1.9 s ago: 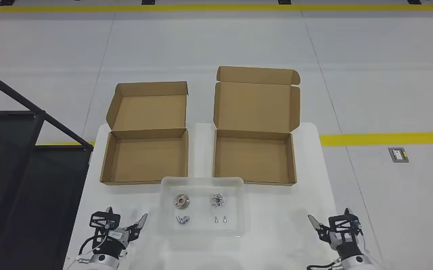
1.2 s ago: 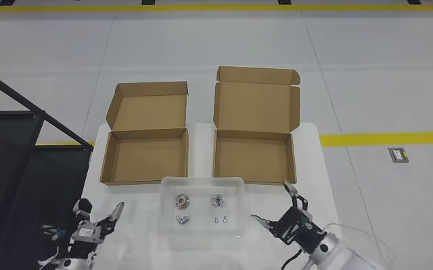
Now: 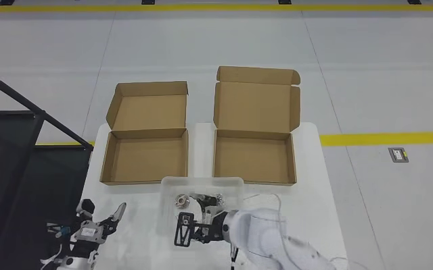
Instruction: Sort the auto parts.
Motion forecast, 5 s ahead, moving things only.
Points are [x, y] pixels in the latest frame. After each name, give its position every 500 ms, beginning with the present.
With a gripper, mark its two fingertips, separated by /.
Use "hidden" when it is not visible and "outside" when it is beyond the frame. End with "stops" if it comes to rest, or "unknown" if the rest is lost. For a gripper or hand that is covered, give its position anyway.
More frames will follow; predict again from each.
round silver perforated hub: [217, 200] [217, 200] [217, 200] [217, 200] [216, 198] [215, 191] [219, 159] hidden [231, 147] [233, 148] [235, 149]
robot's right gripper: [187, 241]/[195, 191] [193, 237]/[202, 191] [200, 227]/[215, 187] [204, 222]/[222, 187] [208, 215]/[222, 188] [201, 205]/[208, 189] [214, 160]/[224, 145] [223, 139]/[233, 128] [219, 147]/[229, 136] [228, 147]/[238, 139] [229, 150]/[239, 142]

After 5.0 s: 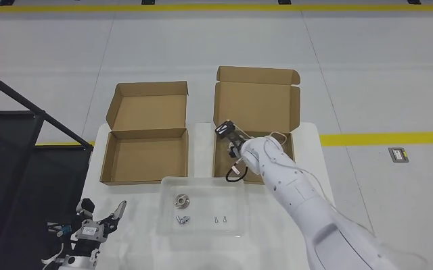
robot's right gripper: [229, 150]/[239, 142] [224, 155]/[243, 140] [215, 152]/[241, 131] [205, 148]/[228, 123] [202, 165]/[220, 133] [195, 173]/[209, 136] [197, 199]/[194, 155] [197, 199]/[194, 155] [191, 213]/[202, 171] [193, 221]/[212, 181] [194, 222]/[222, 190]

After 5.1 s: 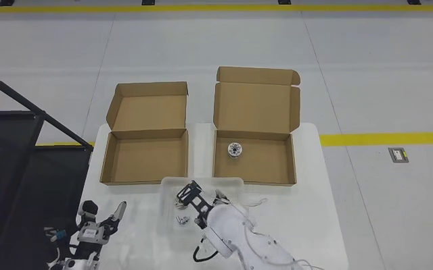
robot's right gripper: [194, 223]/[224, 193] [194, 220]/[229, 201] [195, 220]/[229, 206] [206, 220]/[223, 213] [210, 221]/[222, 216] [210, 222]/[220, 218] [214, 218]/[214, 218] [217, 193]/[218, 193] [239, 160]/[240, 160] [242, 158]/[242, 158] [246, 161]/[246, 161]

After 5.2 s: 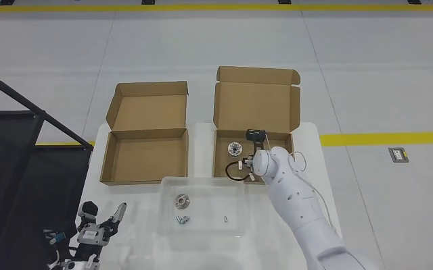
robot's right gripper: [248, 161]/[249, 161] [245, 161]/[253, 162] [243, 155]/[254, 157] [234, 167]/[248, 166] [205, 199]/[235, 191] [199, 210]/[233, 194] [199, 223]/[229, 205] [212, 222]/[231, 210] [217, 222]/[230, 214] stops

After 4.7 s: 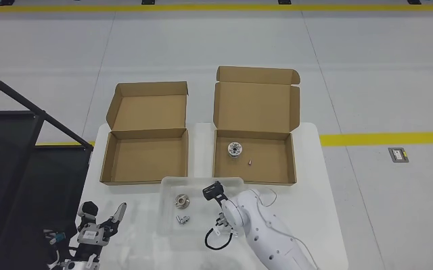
robot's right gripper: [219, 222]/[229, 216] [219, 222]/[230, 215] [223, 218]/[224, 217] [220, 209]/[221, 209] [230, 168]/[231, 168] [241, 158]/[241, 158] [246, 153]/[246, 153] [255, 156]/[255, 156] [259, 161]/[260, 161] [257, 161]/[264, 160] [257, 153]/[261, 152]

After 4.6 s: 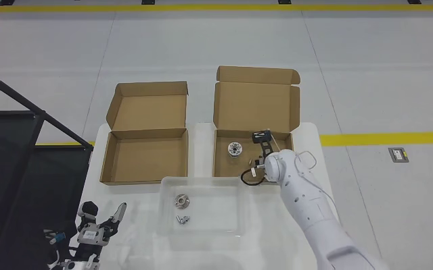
robot's left gripper: [87, 203]/[127, 205] [87, 203]/[127, 205] [87, 203]/[127, 205] [89, 203]/[129, 206] [119, 188]/[156, 216] [153, 180]/[174, 222] [159, 183]/[178, 227] [178, 180]/[183, 221] [182, 181]/[184, 223] [182, 182]/[184, 224] [181, 180]/[179, 220]
robot's right gripper: [258, 160]/[264, 159] [256, 152]/[260, 151] [240, 162]/[261, 154] [233, 169]/[266, 154] [215, 216]/[235, 172] [216, 253]/[228, 197] [216, 253]/[228, 197] [239, 231]/[260, 189] [243, 234]/[264, 192] stops

